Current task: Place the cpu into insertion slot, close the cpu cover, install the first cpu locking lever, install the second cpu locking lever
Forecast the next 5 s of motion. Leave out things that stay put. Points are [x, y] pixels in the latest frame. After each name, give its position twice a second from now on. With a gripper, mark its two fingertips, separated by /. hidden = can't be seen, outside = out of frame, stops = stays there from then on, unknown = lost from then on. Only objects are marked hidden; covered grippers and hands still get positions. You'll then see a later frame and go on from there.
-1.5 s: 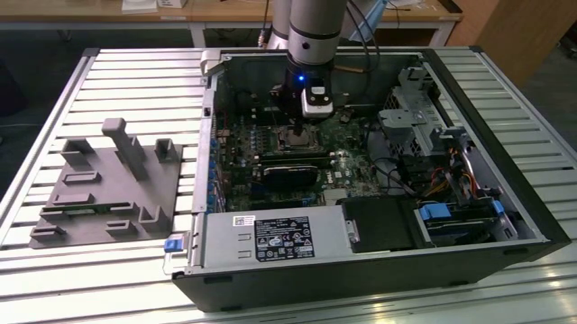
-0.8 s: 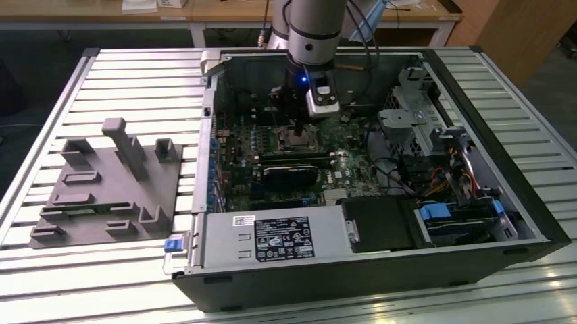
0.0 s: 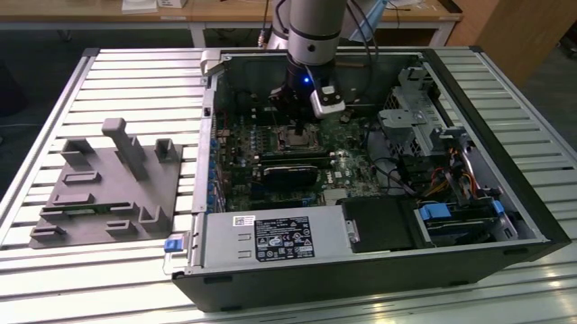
gripper: [299, 136]/[299, 136] [300, 136]/[299, 136] [300, 136]/[300, 136] [302, 136]/[302, 136] [302, 137]/[301, 137] [299, 137]/[299, 137] [296, 138]/[296, 138] [292, 138]/[292, 138] [289, 139]/[288, 139] [286, 140]/[286, 140] [284, 141]/[284, 141]

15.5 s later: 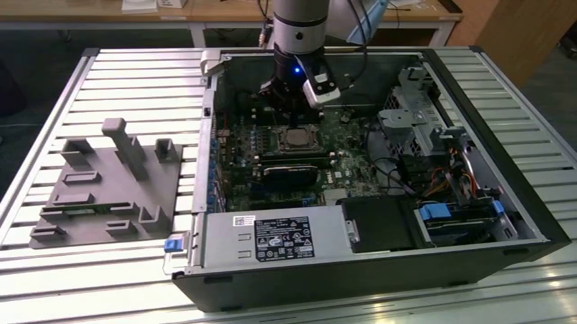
gripper: [294, 130]/[294, 130] [287, 130]/[286, 130] [281, 131]/[280, 131] [279, 130]/[279, 130] [279, 127]/[279, 127] [279, 123]/[279, 123] [278, 123]/[278, 123] [273, 123]/[272, 123] [269, 120]/[269, 120] [267, 114]/[267, 114] [265, 112]/[265, 112]

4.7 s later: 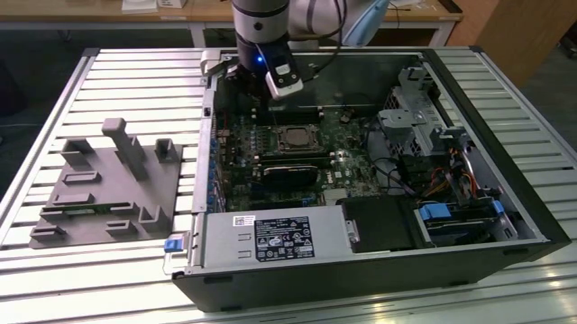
second metal CPU locking lever: [272, 113] [272, 113] [272, 113] [272, 113] [274, 113] [279, 112] [287, 116] [292, 119] stops
gripper: [266, 113]/[266, 113] [265, 111]/[264, 111] [264, 110]/[264, 110] [264, 111]/[264, 111] [268, 112]/[268, 112] [276, 112]/[276, 112] [285, 111]/[285, 111] [292, 111]/[292, 111] stops

